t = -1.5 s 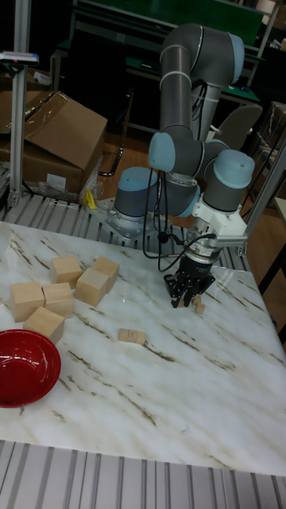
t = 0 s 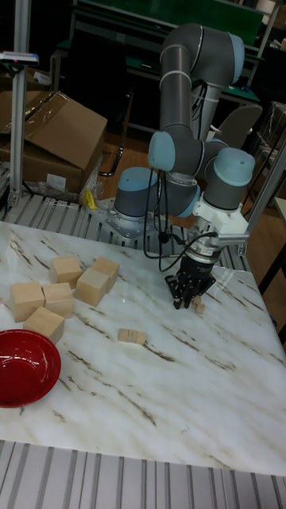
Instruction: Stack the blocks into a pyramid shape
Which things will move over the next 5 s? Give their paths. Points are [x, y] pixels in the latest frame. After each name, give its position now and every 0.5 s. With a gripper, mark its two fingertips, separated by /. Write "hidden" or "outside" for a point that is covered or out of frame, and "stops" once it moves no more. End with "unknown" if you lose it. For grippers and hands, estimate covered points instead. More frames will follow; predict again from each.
small wooden cube: [181, 303] [177, 305] [173, 307] [169, 308] [160, 307] [155, 306] [155, 309] [155, 312] [148, 315] [139, 319] [133, 322]
black two-finger gripper: [177, 308]/[186, 307] [175, 310]/[182, 307] [174, 312]/[178, 308] [171, 314]/[173, 307] [163, 312]/[165, 306] [159, 311]/[160, 305] [159, 314]/[161, 308] [159, 317]/[161, 310] [152, 320]/[153, 314] [143, 325]/[144, 318] [137, 327]/[138, 320]

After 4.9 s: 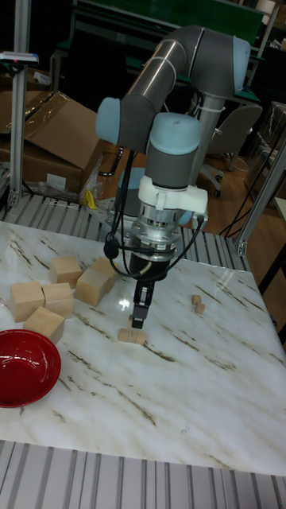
small wooden cube: [134, 322] [132, 323] [131, 323] [130, 324] [130, 326] [130, 326] [129, 327] [130, 328] stops
black two-finger gripper: [137, 327]/[138, 320] [136, 328]/[137, 321] [134, 328]/[135, 322] [134, 329]/[135, 323] [135, 330]/[135, 323] [134, 331]/[135, 324] [133, 331]/[134, 325] [134, 332]/[135, 325] stops

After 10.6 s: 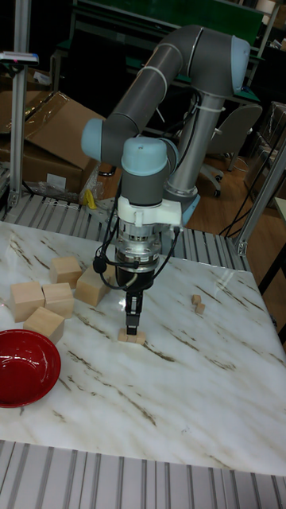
black two-finger gripper: [131, 334]/[132, 327] [131, 333]/[132, 326] [131, 332]/[132, 326] [131, 332]/[132, 326] [131, 333]/[133, 325] [131, 334]/[133, 324] [135, 333]/[138, 322] [158, 327]/[164, 319] [181, 322]/[190, 315] [199, 317]/[211, 312] [197, 314]/[209, 312]

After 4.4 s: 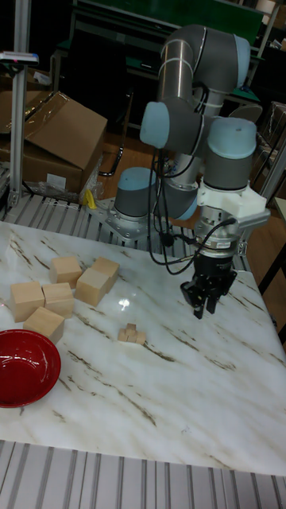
black two-finger gripper: [199, 318]/[211, 313] [198, 315]/[210, 312] [196, 312]/[208, 311] [192, 311]/[204, 310] [186, 311]/[197, 310] [184, 311]/[195, 309] [193, 312]/[205, 311] [202, 313]/[214, 312] [200, 311]/[211, 312] [198, 310]/[208, 311] [197, 310]/[209, 311]

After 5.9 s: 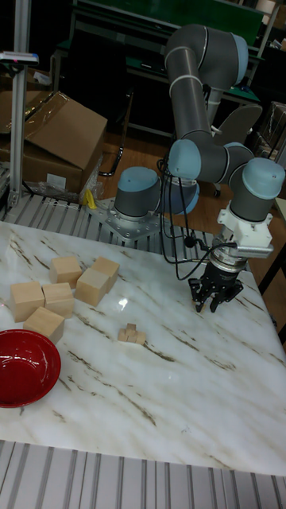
small wooden cube: [200, 308] [200, 308] [200, 308] [200, 308] [199, 308] [197, 309] [196, 309] [195, 309] [194, 308] [192, 308] [191, 307]
black two-finger gripper: [198, 311]/[213, 311] [197, 312]/[210, 310] [197, 313]/[208, 309] [201, 315]/[210, 309] [201, 316]/[209, 309] [199, 317]/[206, 310] [200, 317]/[207, 310] [200, 317]/[207, 310] [200, 316]/[206, 310] [195, 315]/[201, 308] [190, 314]/[195, 306]

